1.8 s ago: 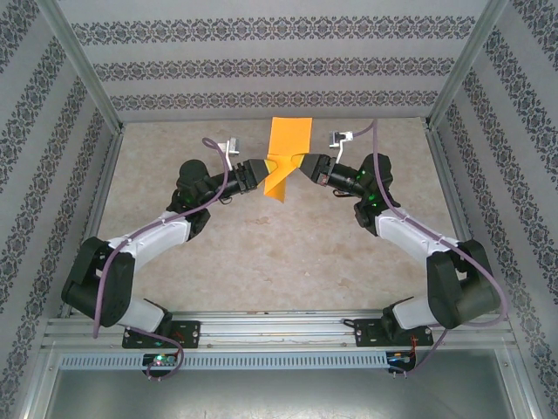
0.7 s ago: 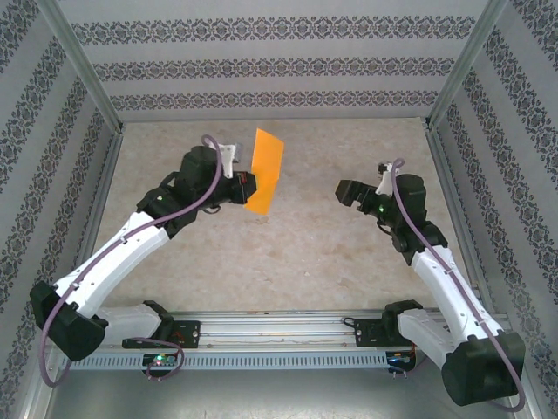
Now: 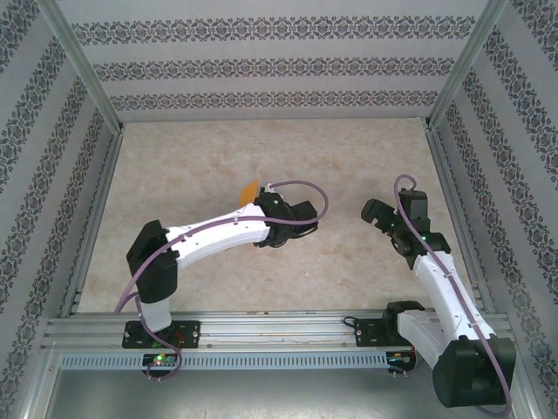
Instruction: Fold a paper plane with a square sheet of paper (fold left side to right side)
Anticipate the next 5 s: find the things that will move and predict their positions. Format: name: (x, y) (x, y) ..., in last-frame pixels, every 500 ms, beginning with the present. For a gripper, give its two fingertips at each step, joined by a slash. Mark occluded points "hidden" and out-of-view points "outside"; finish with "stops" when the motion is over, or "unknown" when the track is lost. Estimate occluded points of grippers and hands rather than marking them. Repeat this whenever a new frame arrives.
orange paper sheet: (248, 212) (255, 233) (260, 237) (259, 241) (259, 241) (259, 241) (259, 241) (261, 242) (265, 240) (269, 238) (270, 237)
robot's left gripper: (247, 221)/(247, 221) (257, 237)/(258, 237) (266, 243)/(275, 246) (270, 237)/(286, 239) (240, 222)/(255, 219) (236, 220)/(248, 215) (236, 219)/(247, 214) (237, 220)/(247, 216) (245, 236)/(254, 231) (248, 244)/(256, 240) (249, 244)/(255, 241)
robot's right gripper: (370, 208)/(398, 223) (371, 213)/(397, 228) (368, 214)/(393, 229) (358, 215)/(380, 229) (328, 226)/(339, 234) (284, 237)/(285, 237) (273, 239)/(273, 239) (274, 241)/(275, 241) (283, 237)/(283, 237) stops

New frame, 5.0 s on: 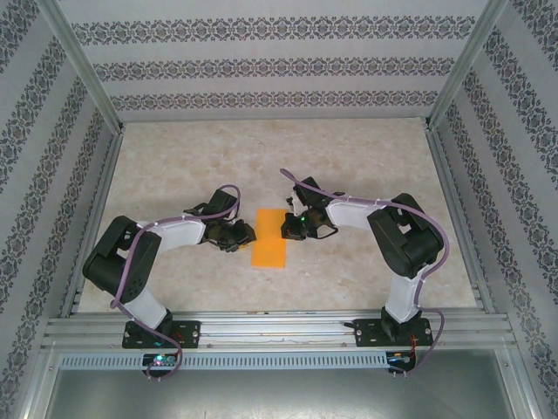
robot's left gripper: (249, 244)/(255, 241) (252, 240)/(259, 237) (253, 241)/(260, 237) (250, 241)/(258, 238) (252, 243)/(259, 240) (260, 241)/(267, 238) (260, 238)/(269, 234) (259, 234)/(267, 230) (262, 233)/(263, 233) stops
robot's right gripper: (284, 237)/(285, 237) (284, 237)/(285, 237) (285, 237)/(285, 237) (285, 236)/(285, 236) (285, 236)/(286, 236) (285, 236)/(286, 236) (285, 236)/(286, 236) (285, 236)/(286, 236) (288, 230)/(292, 231) (280, 249)/(297, 237) (270, 270)/(283, 249)

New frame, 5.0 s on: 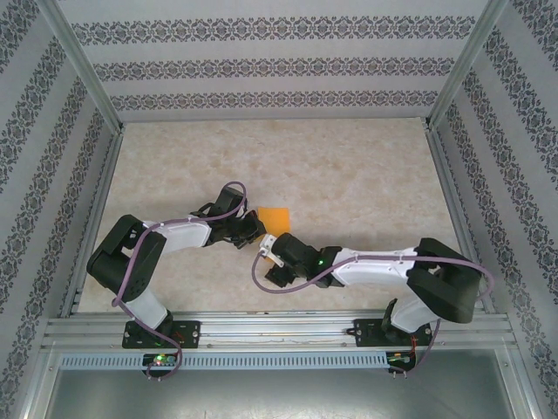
robot's left gripper: (265, 234)/(265, 233) (265, 234)/(265, 233) (250, 226)/(258, 221) (271, 218)/(273, 217) (278, 227)/(278, 227) stops
robot's right gripper: (270, 270)/(283, 250) (268, 256)/(272, 249) (270, 257)/(270, 256) (270, 258)/(270, 258) (271, 257)/(271, 257) (277, 252)/(277, 252) (283, 251)/(284, 251) (283, 249)/(283, 249) stops

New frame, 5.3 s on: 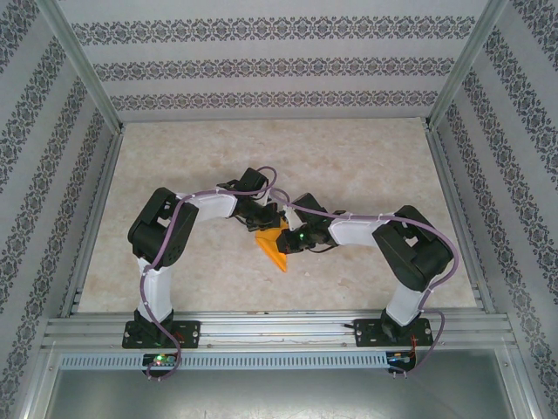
robot's left gripper: (279, 228)/(279, 228) (275, 224)/(279, 223) (253, 213)/(254, 212) (263, 236)/(264, 236) (268, 244)/(270, 243) stops
robot's right gripper: (278, 248)/(279, 248) (277, 248)/(277, 248) (276, 248)/(276, 248) (275, 248)/(278, 248) (275, 248)/(278, 248) (275, 248)/(278, 248) (275, 248)/(278, 248) (275, 245)/(281, 245) (284, 233)/(287, 234) (276, 261)/(277, 261) (277, 263)/(278, 263)

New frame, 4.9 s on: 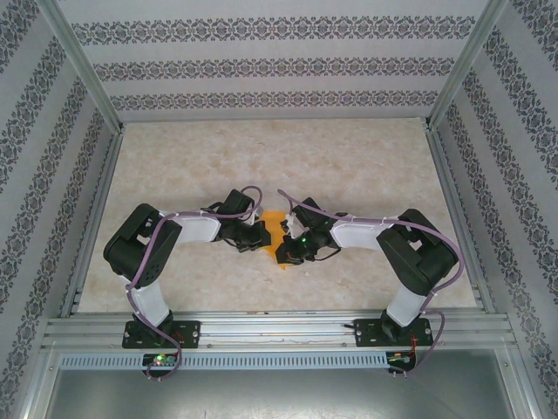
robot's left gripper: (270, 246)/(271, 245) (270, 246)/(271, 245) (270, 246)/(271, 245) (270, 245)/(271, 245) (267, 240)/(268, 240) (276, 255)/(277, 255) (278, 254)/(279, 254) (277, 251)/(277, 251) (263, 235)/(263, 235) (248, 221)/(248, 221) (274, 234)/(274, 234)
robot's right gripper: (277, 263)/(277, 263) (278, 264)/(279, 264) (279, 265)/(280, 265) (279, 266)/(280, 266) (280, 266)/(280, 266) (281, 265)/(281, 265) (283, 265)/(283, 265) (283, 263)/(284, 263) (283, 263)/(283, 263) (284, 261)/(284, 261) (291, 257)/(291, 257)

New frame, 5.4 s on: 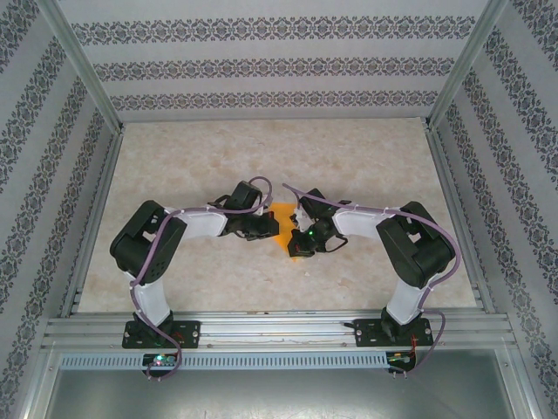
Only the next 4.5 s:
robot's left gripper: (279, 233)/(279, 233) (277, 236)/(277, 236) (277, 236)/(277, 236) (277, 236)/(277, 236) (276, 235)/(277, 235) (276, 236)/(277, 235) (276, 236)/(277, 236) (278, 235)/(279, 235) (259, 215)/(265, 211) (253, 223)/(262, 218)
robot's right gripper: (291, 256)/(291, 256) (289, 254)/(290, 254) (287, 251)/(288, 252) (288, 255)/(288, 255) (289, 257)/(290, 257) (292, 260)/(292, 260) (300, 264)/(300, 264) (302, 238)/(313, 241) (291, 231)/(303, 231) (289, 228)/(290, 228)

